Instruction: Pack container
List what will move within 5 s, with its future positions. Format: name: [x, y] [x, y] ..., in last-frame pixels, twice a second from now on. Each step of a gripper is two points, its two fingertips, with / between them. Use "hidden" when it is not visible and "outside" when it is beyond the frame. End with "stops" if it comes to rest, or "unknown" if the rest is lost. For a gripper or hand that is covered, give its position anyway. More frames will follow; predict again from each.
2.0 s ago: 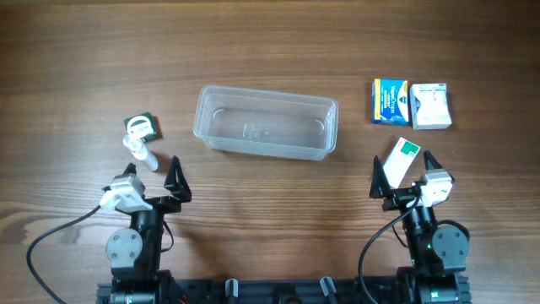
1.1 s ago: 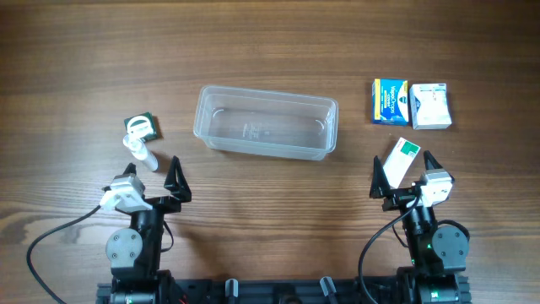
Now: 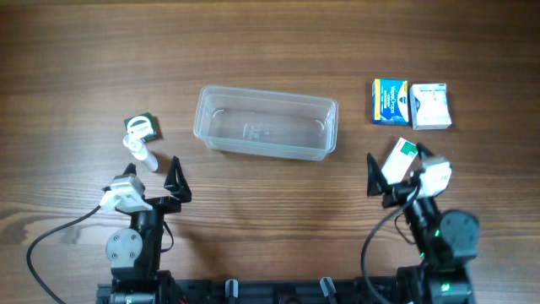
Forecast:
blue and yellow box: [390, 101] [390, 101] [390, 101] [390, 101] [390, 101] [390, 101] [390, 101] [389, 102] [388, 105] [381, 90] [325, 105]
robot's right gripper: [372, 152]/[417, 142] [369, 84]/[413, 78] [355, 99]/[393, 96] [363, 111]/[401, 114] [373, 95]/[411, 100] [380, 91]/[420, 93] [370, 105]/[407, 105] [375, 103]/[401, 105] [376, 104]/[400, 106] [365, 88]/[390, 91] [309, 106]/[335, 106]

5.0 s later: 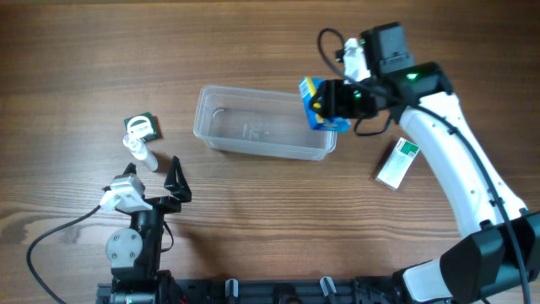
blue and yellow box: [325, 105] [315, 115] [307, 123] [307, 122] [305, 125] stops
robot's right gripper: [309, 106]/[335, 106] [290, 117]/[318, 119] [294, 118]/[321, 121] [298, 113]/[325, 115] [295, 111]/[328, 111] [282, 114]/[323, 108] [360, 70]/[406, 74] [413, 77]/[461, 75] [412, 101]/[453, 101] [406, 105]/[445, 105] [413, 95]/[452, 91]

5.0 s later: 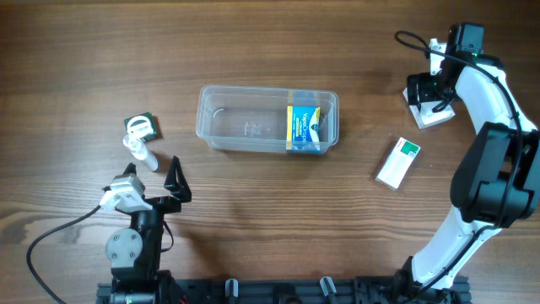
wide white box: [429, 105] [429, 105] [428, 105] [424, 106] [418, 106] [387, 104] [337, 109] [312, 108] [317, 102] [315, 107] [310, 113]
robot's right gripper: [413, 95]/[452, 91] [411, 92]/[450, 83] [403, 105]/[440, 97] [406, 108]/[434, 106] [403, 108]/[428, 111] [371, 84]/[396, 86] [298, 100]/[323, 98] [299, 109]/[327, 109] [299, 105]/[326, 106] [298, 109]/[325, 110] [294, 114]/[322, 115]

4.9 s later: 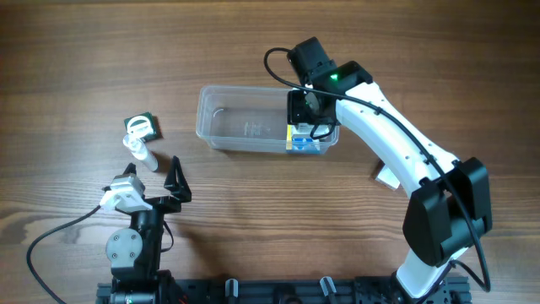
wide white box: [310, 111] [306, 118] stops
robot's right gripper: [294, 114]/[321, 114] [293, 116]/[325, 116] [295, 116]/[327, 115] [304, 108]/[311, 108] [302, 121]/[309, 121] [301, 121]/[310, 120] [301, 122]/[310, 121] [302, 123]/[312, 122] [318, 104]/[344, 102] [384, 117]/[422, 129] [385, 146]/[417, 164]

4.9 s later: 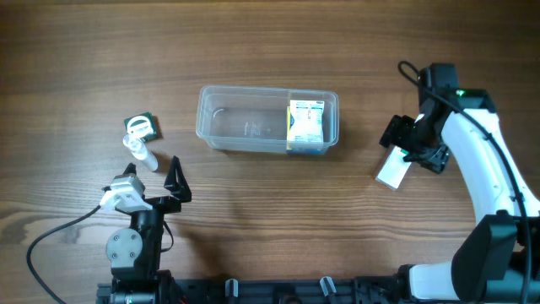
slim white and green box: [398, 163] [398, 162] [397, 161] [398, 146] [379, 110] [360, 85] hidden hidden hidden hidden hidden
robot's right gripper: [387, 145]/[421, 163] [379, 156]/[409, 174] [382, 165]/[399, 175] [384, 156]/[400, 164] [386, 105]/[402, 113] [305, 92]/[320, 95] [261, 101]/[278, 94] [259, 105]/[272, 91] [263, 106]/[269, 90] [261, 110]/[263, 94] [261, 121]/[263, 104]

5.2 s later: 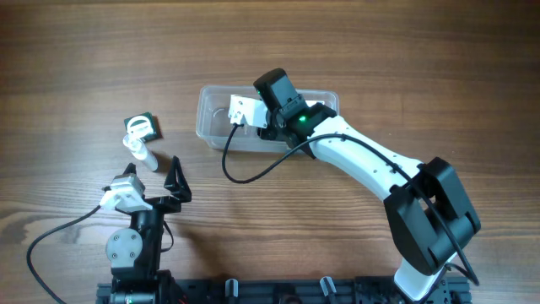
robot's left gripper: [134, 165]/[175, 158] [134, 165]/[175, 158] [134, 165]/[175, 158] [134, 165]/[175, 158] [134, 165]/[175, 158] [134, 165]/[175, 158] [134, 160]/[176, 155] [120, 140]/[161, 121] [129, 141]/[167, 122] [95, 141]/[131, 115] [87, 118]/[122, 91]
robot's right gripper: [262, 119]/[265, 100] [265, 114]/[268, 92] [265, 116]/[270, 85] [251, 99]/[274, 59] [392, 36]/[450, 38] [420, 53]/[470, 64] [415, 55]/[466, 64] [415, 55]/[465, 65] [405, 47]/[454, 57] [422, 61]/[460, 82] [418, 63]/[454, 84]

